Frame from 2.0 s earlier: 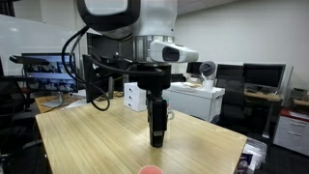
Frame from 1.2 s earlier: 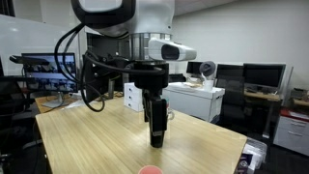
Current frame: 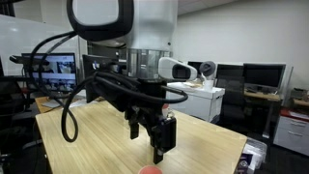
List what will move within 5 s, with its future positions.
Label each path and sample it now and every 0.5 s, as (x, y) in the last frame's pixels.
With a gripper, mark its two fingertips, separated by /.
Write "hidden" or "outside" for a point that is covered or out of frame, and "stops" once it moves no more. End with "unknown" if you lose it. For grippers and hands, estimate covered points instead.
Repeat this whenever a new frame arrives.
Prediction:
pink mug: (150, 172) (150, 172) (150, 172) (148, 172) (149, 170) (153, 147) (159, 105) (161, 93) (161, 86) (160, 86) (161, 89)
gripper: (157, 161)/(135, 139) outside/(133, 154) outside/(130, 159) outside/(134, 169) (141, 172)/(140, 172) (148, 144)/(146, 143) (153, 103)/(151, 103) (156, 90)/(155, 90) (155, 85)/(154, 85) (154, 85)/(153, 85) (156, 87)/(155, 87)

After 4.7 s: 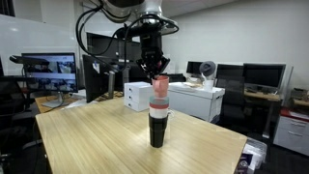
pink mug: (160, 87) (161, 91) (161, 95) (160, 100) (160, 100) (160, 100) (160, 100) hidden hidden (160, 100) hidden
gripper: (155, 85)/(153, 85) (156, 89)/(155, 89) (155, 93)/(154, 93) (158, 95)/(152, 94) (169, 87)/(152, 86) (179, 78)/(158, 76) (174, 96)/(158, 87) (161, 123)/(149, 109) (148, 143)/(139, 125) (138, 163)/(131, 139) outside/(126, 154)

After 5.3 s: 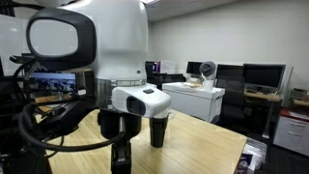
white mug: hidden hidden hidden hidden (150, 151) (162, 113) (172, 84) (173, 81) (171, 82) (169, 79) (163, 82)
gripper: outside/(121, 165) outside outside outside (139, 163)/(139, 161) (159, 103)/(158, 102) (167, 75)/(166, 75) (168, 75)/(167, 75) (166, 79)/(165, 79) (164, 75)/(163, 75) (158, 75)/(157, 75)

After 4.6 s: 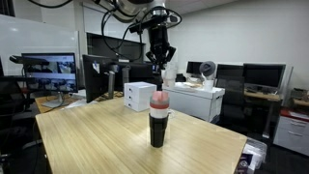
white mug: (169, 79) (161, 83) (159, 87) (159, 90) stops
gripper: (164, 74)/(163, 74) (156, 76)/(155, 76) (154, 85)/(153, 85) (157, 85)/(150, 85) (162, 80)/(146, 81) (164, 57)/(147, 58) (169, 65)/(157, 63) (157, 96)/(150, 89) (140, 98)/(130, 92) (131, 100)/(117, 94) (131, 99)/(112, 94)

